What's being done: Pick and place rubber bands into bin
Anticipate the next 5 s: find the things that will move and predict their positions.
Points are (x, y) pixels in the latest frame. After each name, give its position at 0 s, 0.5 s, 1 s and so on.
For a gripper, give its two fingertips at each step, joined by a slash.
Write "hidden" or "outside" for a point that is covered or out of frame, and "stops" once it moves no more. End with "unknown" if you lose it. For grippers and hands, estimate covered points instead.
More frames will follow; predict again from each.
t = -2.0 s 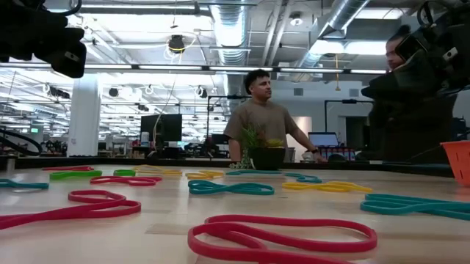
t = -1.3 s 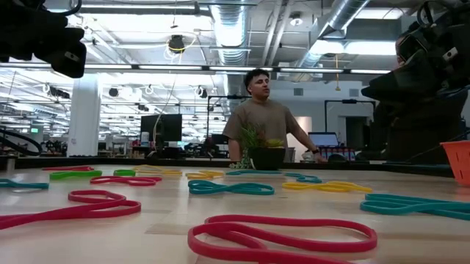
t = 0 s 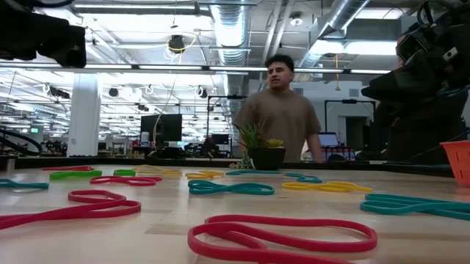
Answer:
robot's left gripper: (83, 32)/(70, 27) (82, 32)/(69, 25) (83, 29)/(70, 20) (106, 44)/(100, 40) (107, 46)/(103, 41) (110, 53)/(108, 47) (111, 35)/(110, 29) (111, 21)/(111, 19) outside (128, 47)/(130, 45) (131, 59)/(134, 57)
robot's right gripper: (370, 86)/(363, 93) (370, 86)/(363, 93) (370, 87)/(362, 93) (363, 67)/(357, 75) (357, 57)/(353, 65) (360, 35)/(355, 42) (362, 24)/(358, 31) (359, 29)/(356, 35) (337, 5)/(336, 12) (303, 117)/(305, 118) (296, 174)/(300, 173)

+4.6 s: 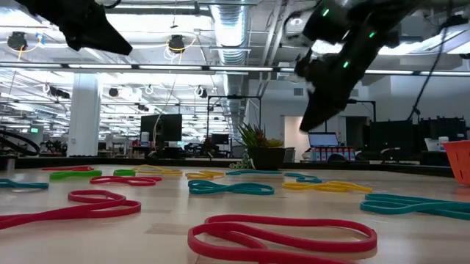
teal rubber band: (303, 177) (303, 177) (311, 168) (336, 141) hidden hidden hidden hidden hidden hidden hidden
robot's left gripper: (130, 54)/(132, 52) (131, 59)/(133, 57) (131, 59)/(133, 57) (131, 58)/(133, 57) (131, 58)/(133, 56) (131, 56)/(133, 55) (131, 56)/(133, 55) (131, 58)/(133, 57) (132, 63)/(135, 61) stops
robot's right gripper: (300, 134)/(303, 135) (294, 176)/(298, 175) (298, 175)/(298, 174) (383, 84)/(383, 84) outside outside (381, 93)/(384, 94) (271, 123)/(273, 125) (234, 173)/(237, 173) (243, 178)/(246, 177) (249, 177)/(251, 176)

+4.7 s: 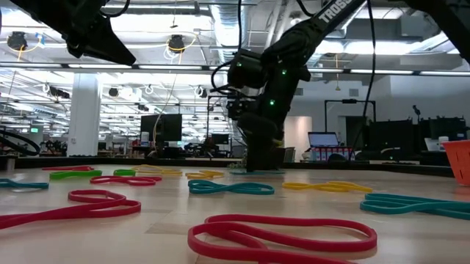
teal rubber band: (256, 172) (257, 172) (271, 164) (315, 136) hidden hidden hidden hidden hidden hidden hidden
robot's left gripper: (132, 64)/(134, 62) (132, 64)/(134, 63) (132, 64)/(134, 62) (131, 66)/(133, 64) (129, 70)/(131, 69) (130, 69)/(132, 68) (132, 66)/(135, 64) (140, 46)/(144, 43) (149, 41)/(152, 38) (150, 43)/(152, 39) (147, 48)/(149, 45)
robot's right gripper: (249, 171)/(251, 171) (248, 184)/(250, 183) (253, 142)/(253, 142) (384, 79)/(384, 79) outside outside outside outside outside outside outside

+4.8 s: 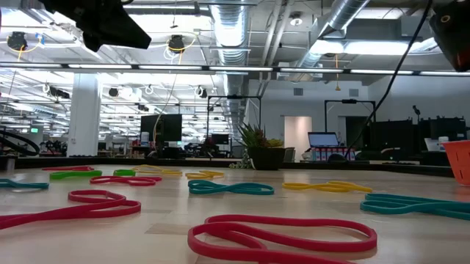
robot's left gripper: (148, 46)/(150, 43) (146, 50)/(148, 46) (148, 58)/(149, 54) (149, 56)/(150, 52) (150, 54)/(151, 49) (150, 54)/(151, 49) (150, 54)/(151, 49) (150, 54)/(151, 50) (150, 52)/(150, 48) (127, 111)/(130, 111) (131, 173)/(133, 173)
robot's right gripper: outside outside outside outside outside outside outside outside (413, 69)/(419, 80) (334, 0)/(341, 5) outside

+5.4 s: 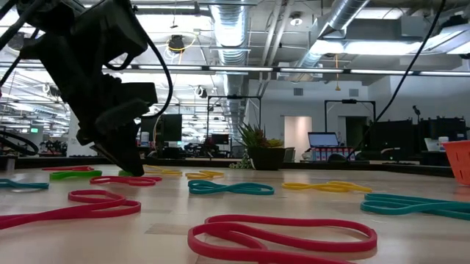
green rubber band: (128, 173) (185, 144) (256, 65) (263, 15) (253, 17) (248, 18) (247, 19) (246, 20) (250, 23) (256, 28) (260, 40)
robot's left gripper: (137, 176)/(140, 177) (199, 128)/(199, 128) (260, 48)/(260, 48) outside outside outside outside outside outside outside (259, 15)/(259, 15)
robot's right gripper: outside outside outside (333, 38)/(336, 41) (270, 5)/(270, 12) outside/(268, 9) (266, 6)/(265, 14) (270, 1)/(269, 10) (267, 6)/(267, 14) (255, 20)/(255, 28) (261, 27)/(260, 32)

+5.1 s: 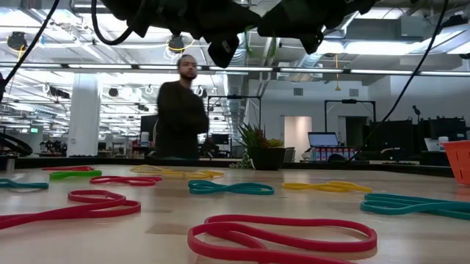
green rubber band: (261, 43) (281, 54) (357, 105) (452, 98) hidden hidden hidden hidden hidden hidden hidden
robot's left gripper: (258, 21)/(258, 21) (261, 32)/(260, 24) (257, 55)/(257, 46) (257, 55)/(257, 47) (257, 56)/(257, 49) (257, 56)/(257, 49) (257, 56)/(257, 49) (257, 56)/(257, 49) (263, 43)/(263, 35) stops
robot's right gripper: (261, 28)/(261, 32) (267, 48)/(267, 48) (357, 107)/(357, 107) outside outside outside outside outside (459, 143)/(457, 142) (459, 146)/(459, 146) outside

